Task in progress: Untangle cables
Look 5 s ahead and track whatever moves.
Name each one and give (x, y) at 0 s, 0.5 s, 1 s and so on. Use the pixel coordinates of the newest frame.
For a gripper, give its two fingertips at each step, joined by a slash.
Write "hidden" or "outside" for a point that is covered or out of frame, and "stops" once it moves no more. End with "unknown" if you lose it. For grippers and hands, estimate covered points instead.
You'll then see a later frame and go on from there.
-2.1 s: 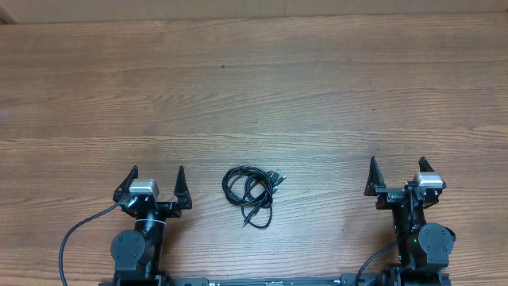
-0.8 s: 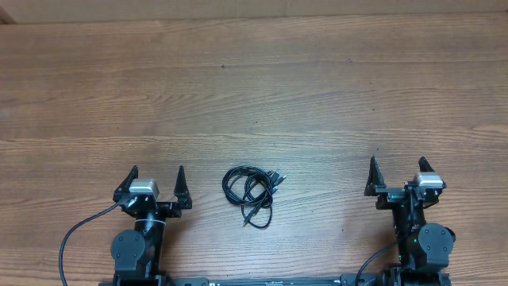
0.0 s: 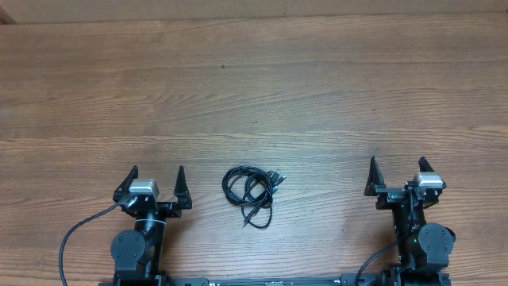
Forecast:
robot's left gripper: (139, 168)/(181, 168) (139, 168)/(181, 168) (139, 169)/(181, 169) (139, 172)/(182, 173) (140, 173)/(183, 175) (139, 172)/(183, 175) (144, 165)/(186, 167) (149, 162)/(188, 163) (155, 160)/(194, 163) (173, 157)/(211, 167) (179, 155)/(216, 167)

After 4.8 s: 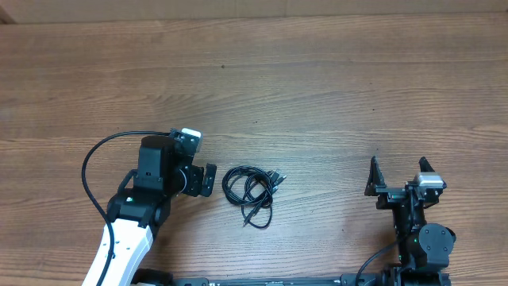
robot's left gripper: (177, 156)/(214, 167) (180, 153)/(217, 166) (180, 154)/(217, 166) (182, 161)/(218, 172) (186, 163)/(222, 174) (196, 175)/(230, 186) (196, 176)/(230, 187) (197, 173)/(231, 184) (197, 173)/(231, 184) (197, 174)/(231, 185) (195, 180)/(229, 191)

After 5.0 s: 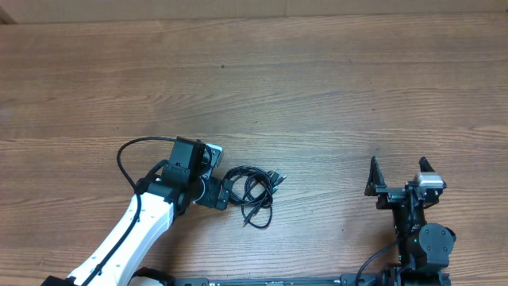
robot's left gripper: (195, 180)/(229, 191) (202, 173)/(235, 186) (211, 175)/(242, 191) (211, 174)/(242, 191) (211, 173)/(242, 190) (212, 173)/(242, 190) (212, 173)/(243, 188) (213, 171)/(244, 186) (214, 167)/(245, 182) stops
robot's right gripper: (375, 160)/(419, 159) (375, 160)/(419, 159) (375, 160)/(419, 159) (375, 160)/(419, 159) (368, 161)/(411, 157) (351, 171)/(381, 166) (338, 159)/(363, 166) (307, 166)/(318, 172) (286, 184)/(308, 184) (273, 195)/(295, 192) (262, 205)/(282, 199)

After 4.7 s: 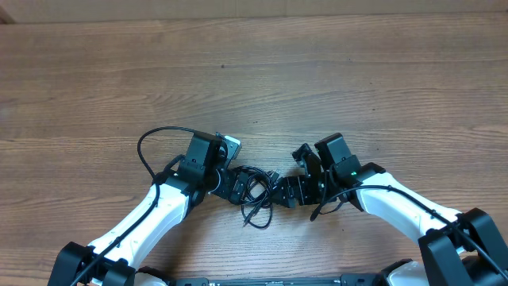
black tangled cable bundle: (252, 191) (252, 191) (252, 191) (252, 191) (252, 191) (255, 191) (267, 175) (274, 161) (272, 159) (270, 157) (267, 158)
robot's left gripper: (214, 166)/(246, 181) (214, 166)/(246, 180) (216, 166)/(247, 181) (217, 163)/(248, 178) (217, 163)/(248, 178) (219, 165)/(250, 180) (244, 155)/(271, 175) (249, 138)/(274, 163) (240, 135)/(266, 160) (230, 126)/(253, 159) (245, 137)/(260, 172)
robot's right gripper: (271, 199)/(292, 196) (261, 201)/(279, 196) (262, 198)/(276, 194) (264, 197)/(277, 193) (262, 197)/(273, 194) (268, 196)/(268, 196) (285, 183)/(285, 183) (298, 155)/(298, 155) (307, 146)/(307, 146) (299, 150)/(299, 150) (289, 160)/(289, 159)

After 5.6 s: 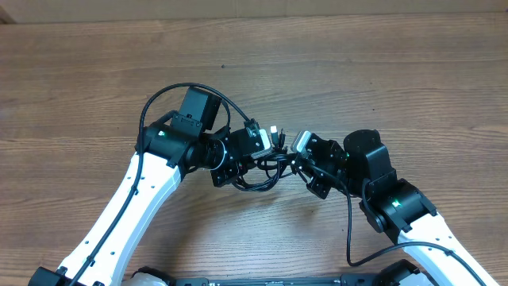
black tangled cable bundle: (264, 164) (265, 163) (265, 162) (264, 155) (263, 141) (266, 142) (267, 140) (268, 139) (273, 143) (280, 147) (280, 148)
robot's left gripper: (255, 165)/(255, 165) (257, 165)/(257, 166) (259, 165)/(259, 165) (253, 155)/(253, 155) (250, 140)/(250, 140) (255, 142)/(255, 142) (256, 142)/(256, 142) (256, 143)/(256, 142) (265, 149)/(266, 149) (273, 150)/(273, 150) (275, 150)/(275, 149)
robot's right gripper: (290, 158)/(290, 158) (291, 157)/(292, 157) (289, 165)/(298, 149) (281, 161)/(301, 130) (275, 168)/(292, 136) (272, 175)/(285, 143) (271, 173)/(285, 141) (272, 173)/(286, 138) (275, 162)/(285, 134) (277, 158)/(284, 140) (276, 153)/(282, 138)

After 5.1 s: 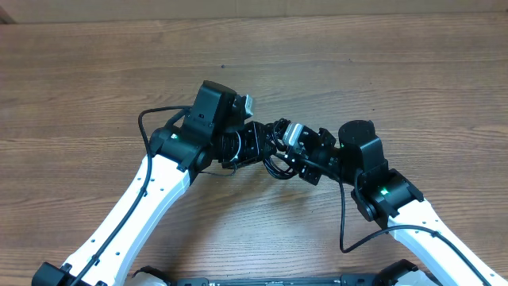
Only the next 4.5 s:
black tangled cable bundle: (280, 148) (280, 147) (282, 148) (275, 150) (259, 153) (262, 148) (270, 143) (274, 142) stops
robot's left gripper: (275, 150)/(275, 150) (276, 149)/(276, 149) (279, 151)/(279, 151) (271, 155)/(272, 155) (249, 154)/(249, 154) (256, 153)/(256, 153) (262, 142)/(262, 142) (265, 144)/(265, 144) stops
robot's right gripper: (276, 152)/(282, 138) (277, 149)/(281, 141) (279, 145)/(279, 144) (278, 144)/(278, 144) (275, 134)/(275, 134) (271, 147)/(282, 133) (270, 145)/(283, 137) (268, 144)/(286, 137) (274, 129)/(288, 131) (273, 130)/(282, 133)

